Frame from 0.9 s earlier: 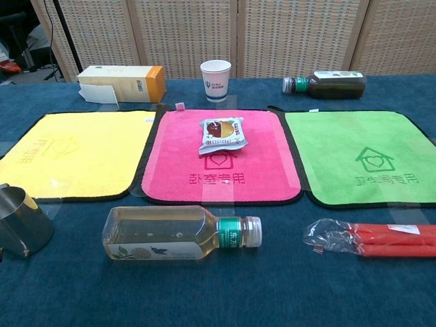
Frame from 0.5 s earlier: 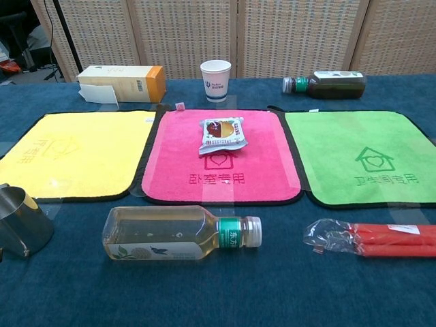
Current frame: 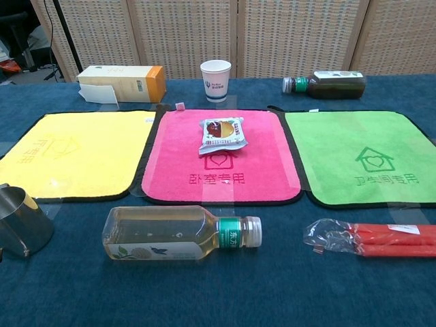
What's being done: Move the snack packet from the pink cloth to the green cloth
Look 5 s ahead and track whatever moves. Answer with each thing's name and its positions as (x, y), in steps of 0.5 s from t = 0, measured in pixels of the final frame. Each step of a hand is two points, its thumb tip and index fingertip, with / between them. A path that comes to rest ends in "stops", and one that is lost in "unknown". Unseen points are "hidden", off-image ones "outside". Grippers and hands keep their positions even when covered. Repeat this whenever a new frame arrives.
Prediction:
white snack packet: (223, 136) (223, 136) (223, 136) (223, 136) (223, 136) (223, 136) (223, 136) (223, 136) (223, 136) (223, 136) (239, 136)
right robot hand: outside outside outside (331, 80)/(289, 40) (256, 97)/(228, 81) (226, 121)/(201, 108) (216, 136)/(191, 121) (207, 143)/(183, 131) (208, 144)/(186, 134) (222, 145)/(201, 134) (238, 146)/(218, 134)
left robot hand: outside outside outside outside outside outside outside (0, 160)/(5, 131) (0, 167)/(10, 138) stops

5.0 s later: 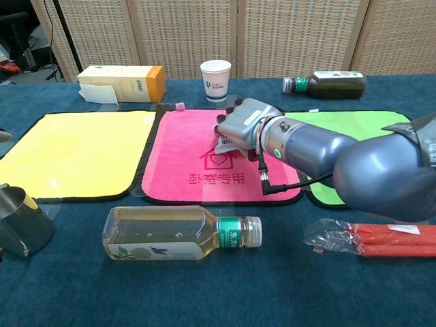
white snack packet: (239, 136) (261, 134) (270, 133) (285, 133) (308, 133) (331, 135) (346, 138) stops
right robot hand: (238, 146)/(218, 134) (262, 143)/(241, 131) (271, 142)/(251, 130) (287, 139)/(267, 128) (310, 138)/(290, 126) (334, 137)/(312, 125) (349, 132)/(326, 122) (340, 112)/(315, 103) (364, 108)/(336, 80) (408, 121)/(377, 62) outside

